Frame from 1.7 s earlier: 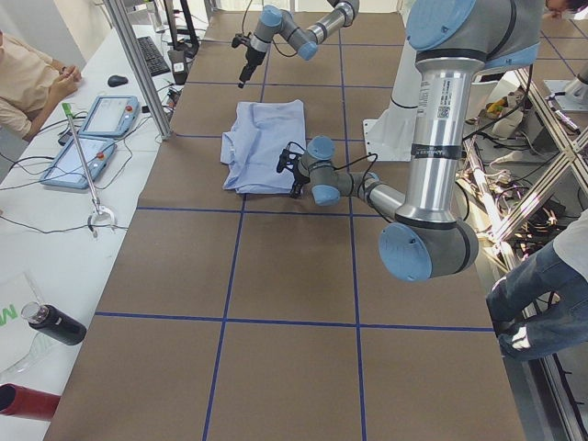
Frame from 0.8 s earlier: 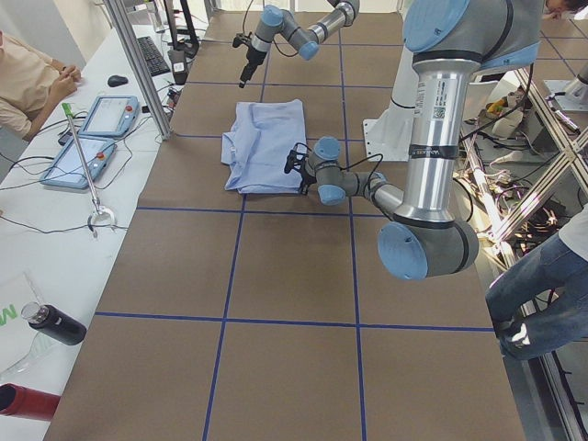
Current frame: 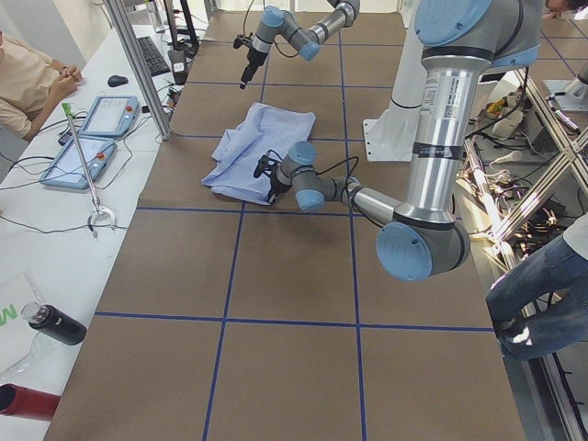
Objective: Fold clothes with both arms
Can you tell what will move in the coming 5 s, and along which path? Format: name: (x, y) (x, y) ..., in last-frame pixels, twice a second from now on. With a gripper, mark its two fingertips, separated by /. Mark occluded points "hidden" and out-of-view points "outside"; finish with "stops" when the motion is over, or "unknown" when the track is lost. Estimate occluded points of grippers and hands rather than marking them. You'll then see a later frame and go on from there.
light blue shirt: (258, 152) (248, 154) (238, 155) (233, 157) stops
robot's left gripper: (269, 199)/(269, 199) (214, 196)/(214, 196) (180, 179)/(180, 179) (172, 169)/(178, 163) (181, 168)/(196, 153) (186, 169)/(200, 154) (190, 169)/(203, 153) stops
robot's right gripper: (242, 90)/(248, 82) (242, 90)/(249, 83) (243, 91)/(249, 83) (243, 92)/(250, 85) (252, 104)/(263, 98) (270, 120)/(283, 115) (279, 127)/(292, 121) (277, 127)/(290, 121) (276, 130)/(288, 124) (277, 131)/(287, 126) (280, 131)/(284, 130)

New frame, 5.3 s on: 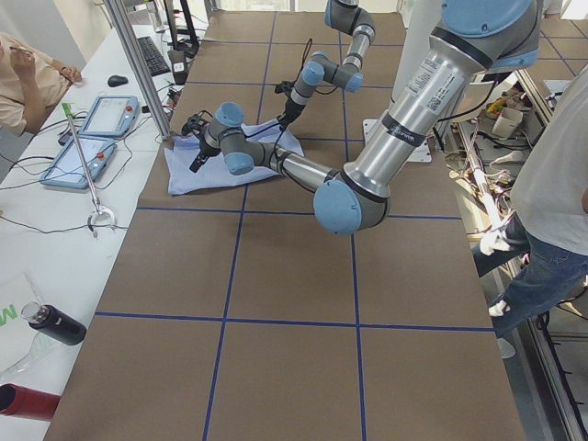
light blue shirt: (233, 158) (236, 156) (240, 155) (241, 154) (242, 154) (242, 154) (242, 154) (242, 154) (242, 152) (258, 146) (284, 138)
robot's left gripper: (194, 170)/(207, 155) (218, 165)/(229, 147) (285, 162)/(287, 141) (314, 165)/(309, 147) (313, 164)/(307, 148) (310, 164)/(305, 149) (309, 166)/(304, 151) (307, 162)/(303, 149) (304, 155)/(304, 153) (310, 133)/(310, 133) (331, 104)/(331, 103)
robot's right gripper: (281, 131)/(282, 130) (283, 124)/(283, 124) (284, 121)/(285, 120) (284, 120)/(284, 120) (284, 120)/(284, 120) (284, 120)/(284, 120) (284, 120)/(284, 120) (284, 120)/(284, 120) (285, 119)/(285, 119) (306, 110)/(307, 109) (333, 92)/(333, 92)

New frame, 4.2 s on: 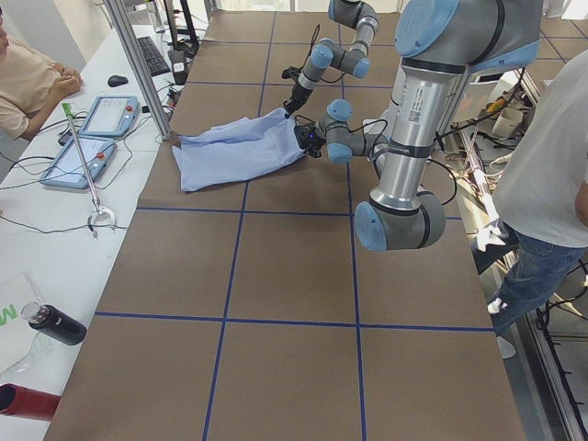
light blue shirt: (243, 152) (268, 143) (284, 138) (279, 141) (275, 142) (271, 142) (268, 141) stops
robot's left gripper: (305, 150)/(305, 150) (318, 119)/(318, 119) (333, 106)/(332, 105) (307, 120)/(307, 120) (273, 123)/(273, 122) (250, 136)/(250, 135) (235, 154)/(235, 152) (223, 163)/(231, 147) (211, 186)/(227, 169) (200, 230)/(223, 214) (214, 284)/(235, 261)
robot's right gripper: (289, 117)/(289, 117) (321, 103)/(321, 103) (331, 88)/(331, 88) (308, 88)/(309, 88) (278, 95)/(278, 95) (252, 114)/(252, 114) (245, 122)/(248, 119) (237, 105)/(245, 95) (253, 60)/(256, 50) (277, 27)/(276, 17) (302, 17)/(300, 7)

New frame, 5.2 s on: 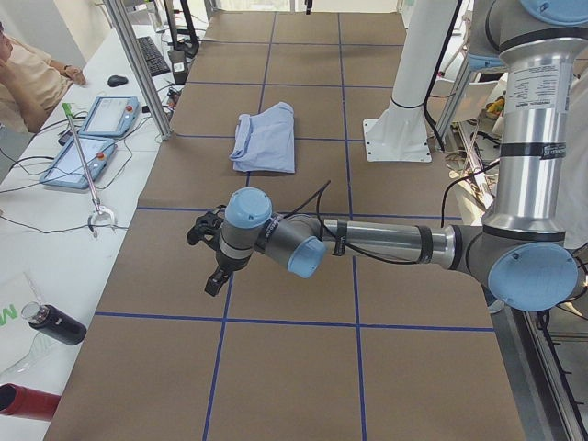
robot's left gripper: (215, 291)/(235, 266) (228, 314)/(247, 285) (244, 327)/(259, 296) (250, 320)/(262, 288) (255, 315)/(265, 282) stops

